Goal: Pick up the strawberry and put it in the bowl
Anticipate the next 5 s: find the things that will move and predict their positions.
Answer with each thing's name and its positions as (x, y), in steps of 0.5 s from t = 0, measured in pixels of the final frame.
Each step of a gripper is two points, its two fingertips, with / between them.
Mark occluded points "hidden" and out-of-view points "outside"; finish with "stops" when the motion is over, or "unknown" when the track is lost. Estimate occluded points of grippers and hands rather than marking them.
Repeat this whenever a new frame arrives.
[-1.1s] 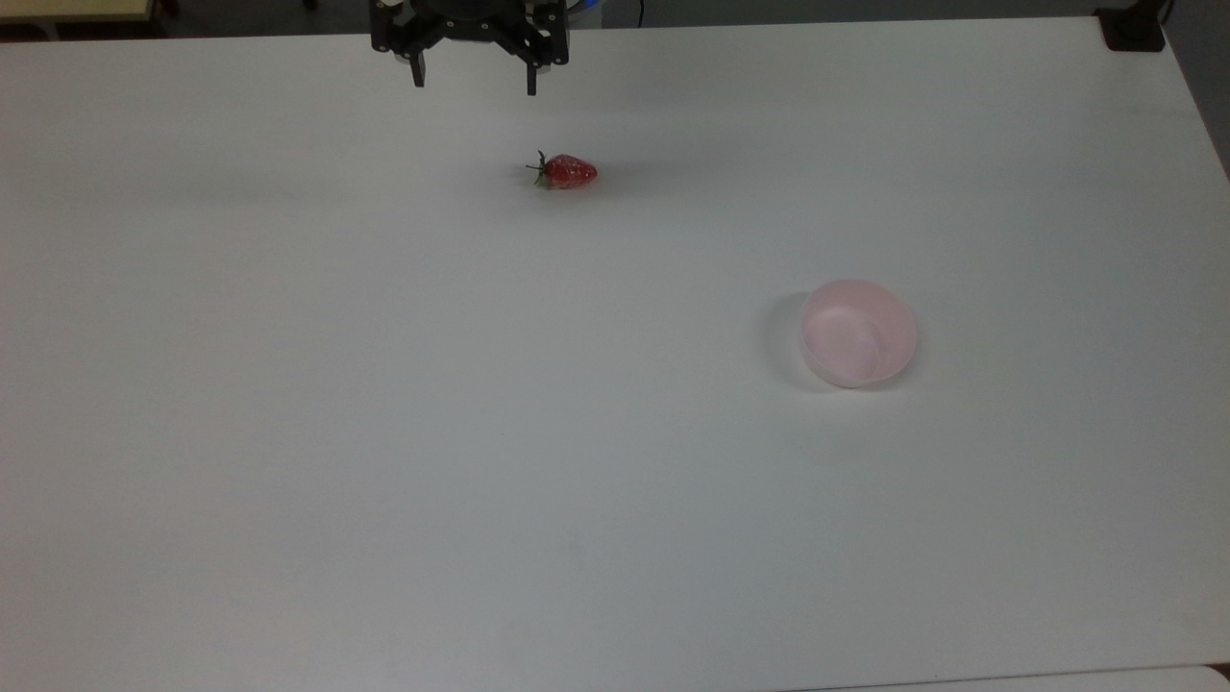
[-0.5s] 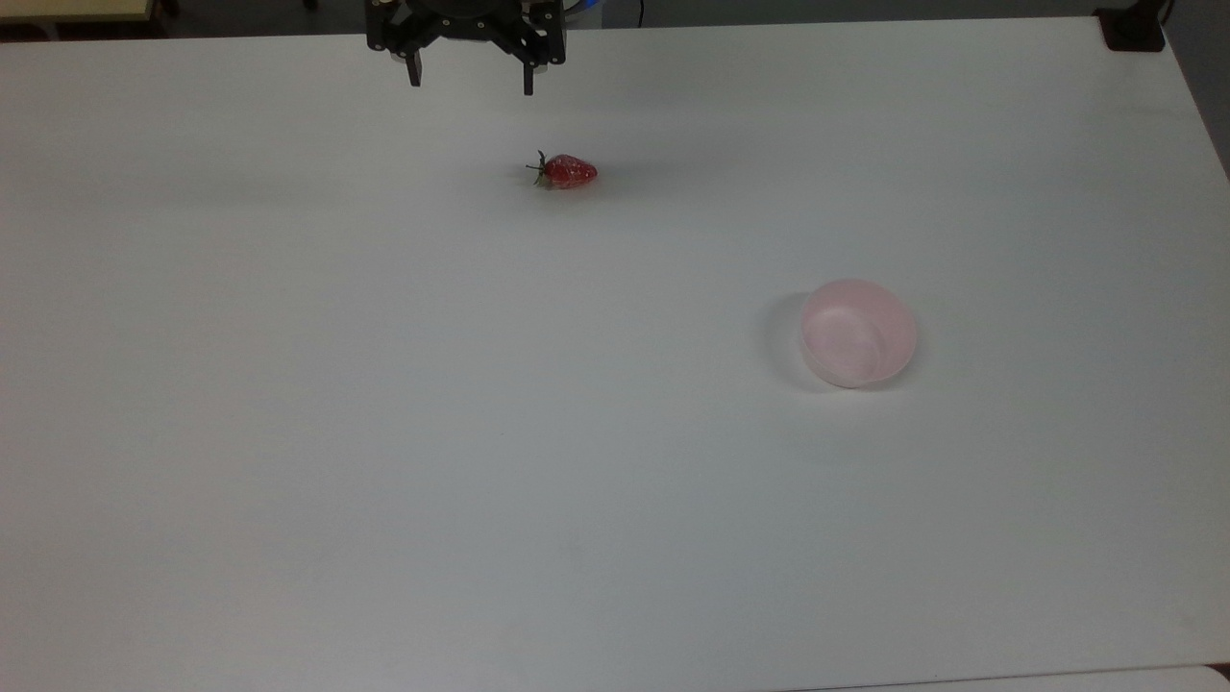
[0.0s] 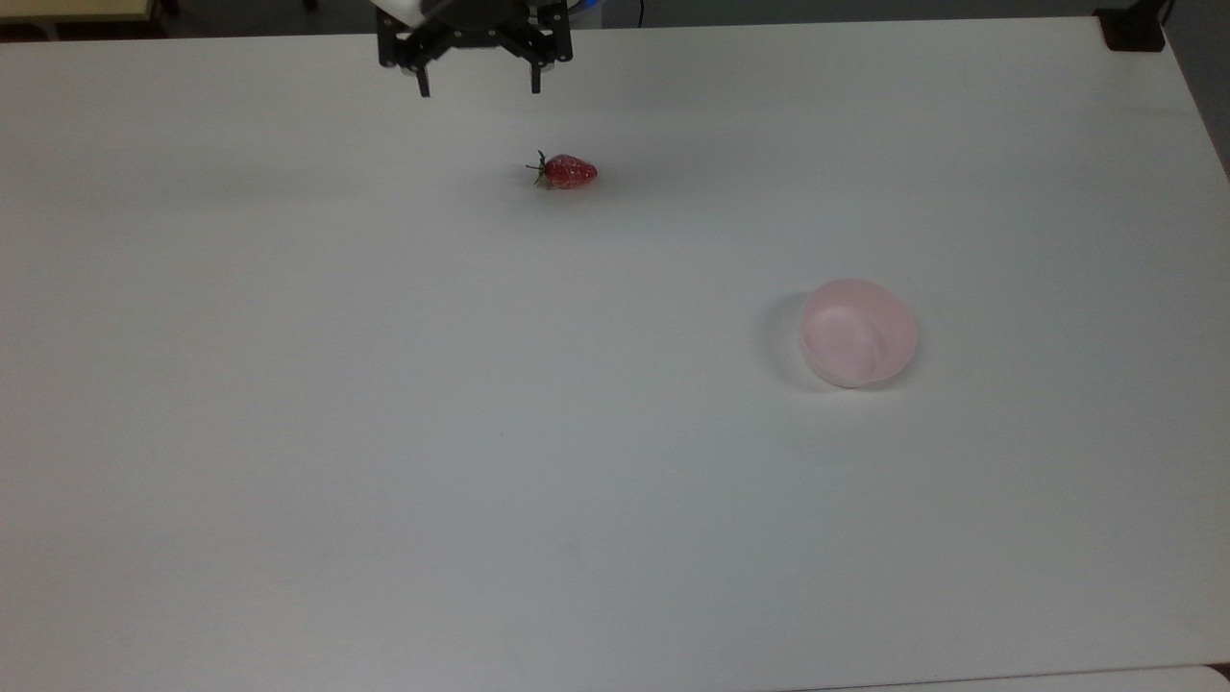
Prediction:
red strawberry: (565, 171) (565, 171) (565, 171) (565, 171) (565, 171) (563, 179) (568, 176) (630, 172) (778, 229) (863, 314) (830, 329)
gripper: (429, 87)/(528, 84) (458, 132)/(530, 87) (518, 194)/(549, 133) (536, 190)/(558, 136) (552, 205)/(567, 156) (554, 203)/(563, 173) (554, 198)/(562, 171) (597, 176)/(613, 149) (767, 240)/(800, 222) (856, 335)/(893, 326) (837, 317)/(922, 300)

